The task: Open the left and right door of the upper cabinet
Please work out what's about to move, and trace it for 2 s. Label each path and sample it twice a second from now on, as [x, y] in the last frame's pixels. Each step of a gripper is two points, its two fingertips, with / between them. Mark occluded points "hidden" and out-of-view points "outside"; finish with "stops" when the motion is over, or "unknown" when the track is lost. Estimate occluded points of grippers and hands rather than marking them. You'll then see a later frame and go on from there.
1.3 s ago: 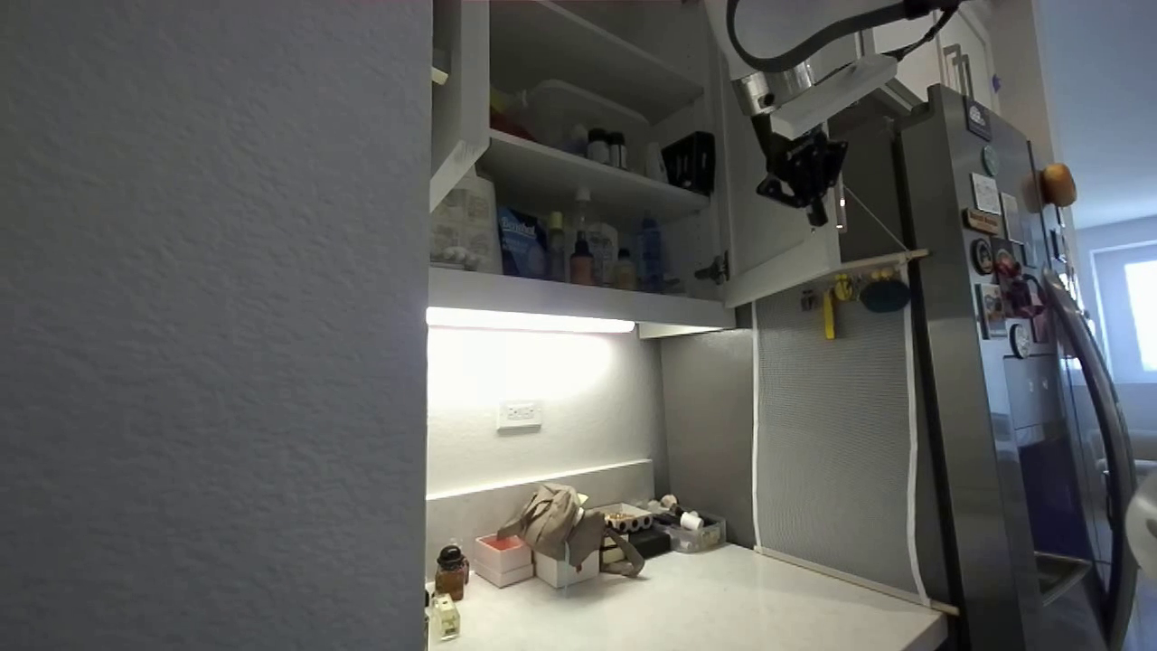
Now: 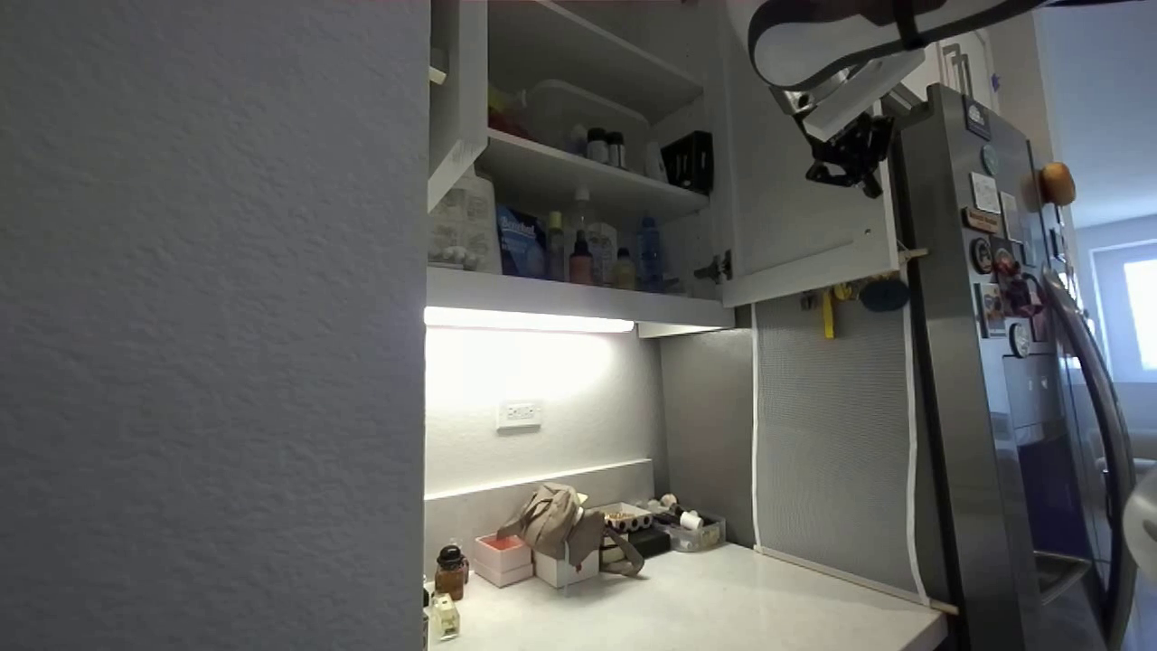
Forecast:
gripper: [875, 196]/[874, 196] [876, 209]/[876, 209] [808, 233]/[808, 233] [783, 224]/[768, 230] [788, 219]/[764, 228]

